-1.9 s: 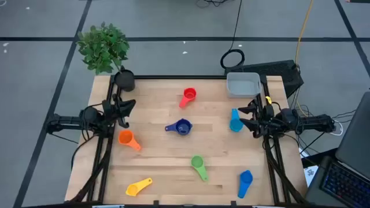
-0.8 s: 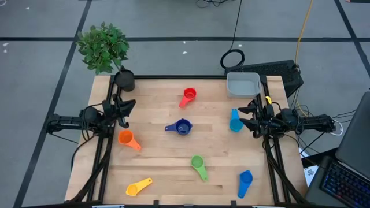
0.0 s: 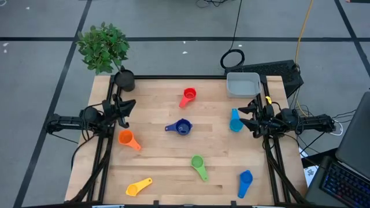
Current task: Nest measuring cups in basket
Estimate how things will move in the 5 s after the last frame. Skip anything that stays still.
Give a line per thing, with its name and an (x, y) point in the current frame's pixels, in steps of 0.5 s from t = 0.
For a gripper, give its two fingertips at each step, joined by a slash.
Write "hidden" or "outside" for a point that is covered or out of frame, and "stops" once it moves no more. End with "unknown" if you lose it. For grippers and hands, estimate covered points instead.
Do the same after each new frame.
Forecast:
robot's left gripper: (136, 100)/(136, 102) (136, 100)/(136, 101) (136, 100)/(136, 102) (134, 105)/(134, 108) (132, 113)/(133, 116) (125, 128)/(128, 130) (132, 133)/(135, 135) (129, 134)/(132, 135) (131, 135)/(135, 136) (131, 135)/(134, 135) (132, 138)/(135, 139)

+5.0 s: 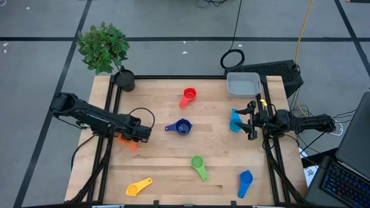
orange measuring cup: (127, 139) (127, 140) (132, 129) (150, 109) (160, 110) (164, 109) hidden hidden hidden (180, 125) (180, 125)
robot's left gripper: (132, 138)/(135, 139) (132, 138)/(135, 139) (138, 126)/(138, 126) (154, 102)/(154, 102) (163, 112)/(163, 113) (172, 112)/(172, 112) (176, 127)/(176, 127) (179, 128)/(179, 128) (180, 123)/(178, 128) (181, 100)/(182, 105) (192, 82)/(194, 87)
robot's right gripper: (234, 122)/(234, 113) (234, 122)/(235, 112) (237, 120)/(237, 110) (239, 119)/(239, 109) (240, 118)/(239, 108) (239, 119)/(238, 109) stops

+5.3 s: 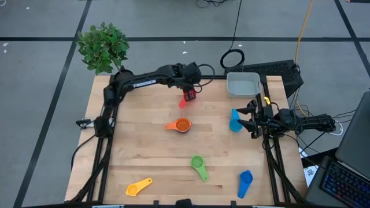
red measuring cup: (188, 96) (188, 96) (188, 96) (187, 97) (186, 96) (183, 98) (183, 110) (181, 116) (180, 121) (179, 126) (179, 126)
robot's left gripper: (190, 83)/(191, 86) (188, 84)/(189, 89) (187, 89)/(190, 95) (190, 94)/(192, 101) (189, 99)/(189, 100) (187, 100)/(187, 100) (189, 114)/(189, 115) (184, 124)/(184, 124) (181, 130)/(181, 130) (181, 127)/(180, 131) (180, 127)/(179, 131)
robot's right gripper: (237, 120)/(236, 111) (236, 121)/(235, 112) (234, 125)/(233, 116) stops

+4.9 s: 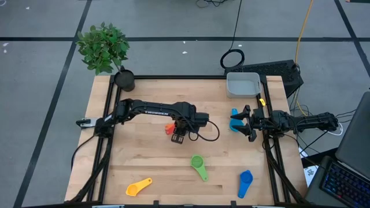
robot's left gripper: (181, 127)/(180, 131) (178, 132)/(177, 136) (182, 139)/(180, 144) (170, 133)/(169, 138) (168, 127)/(167, 131) (170, 123)/(170, 128) (170, 110)/(170, 115) (172, 98)/(171, 103) (173, 110)/(173, 114) (178, 101)/(178, 105) (174, 116)/(173, 120)

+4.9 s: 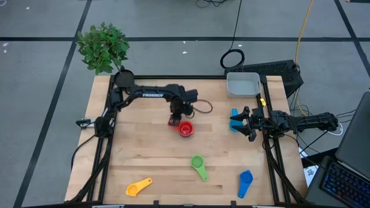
light blue measuring cup: (236, 121) (236, 121) (236, 121) (236, 121) (236, 121) (236, 121) (236, 121) (236, 121) (235, 121) (226, 119) (211, 117)
robot's left gripper: (178, 116)/(177, 120) (170, 124)/(169, 128) (166, 115)/(165, 119) (185, 95)/(185, 100) (184, 101)/(185, 106) (170, 109)/(171, 114) (167, 116)/(168, 120) stops
robot's right gripper: (231, 126)/(230, 119) (231, 126)/(230, 119) (231, 126)/(230, 118) (234, 121)/(232, 114) (231, 119)/(232, 111) (224, 119)/(227, 110) (223, 125)/(227, 118) (229, 127)/(234, 121) (229, 129)/(234, 124) (220, 125)/(220, 125) (213, 123)/(213, 123)

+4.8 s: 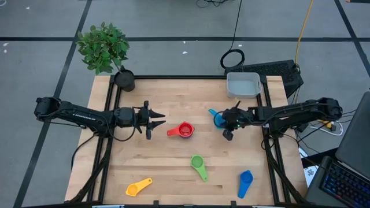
light blue measuring cup: (219, 119) (199, 114) (182, 126) (181, 128) (181, 129) (183, 129) stops
robot's left gripper: (166, 116)/(166, 121) (165, 115)/(166, 120) (165, 113)/(166, 118) (166, 113)/(166, 118) (166, 113)/(166, 118) (166, 113)/(166, 118) (166, 114)/(166, 118) (165, 114)/(166, 119) (166, 125)/(166, 129) (163, 140)/(162, 145) (161, 146)/(159, 151)
robot's right gripper: (218, 125)/(218, 125) (205, 122)/(205, 122) (188, 132)/(188, 132) (189, 136)/(189, 136) (187, 133)/(187, 133) (191, 136)/(190, 134) (190, 132)/(189, 125) (202, 150)/(201, 143) (200, 158)/(196, 152) (201, 168)/(197, 162) (193, 166)/(190, 160)

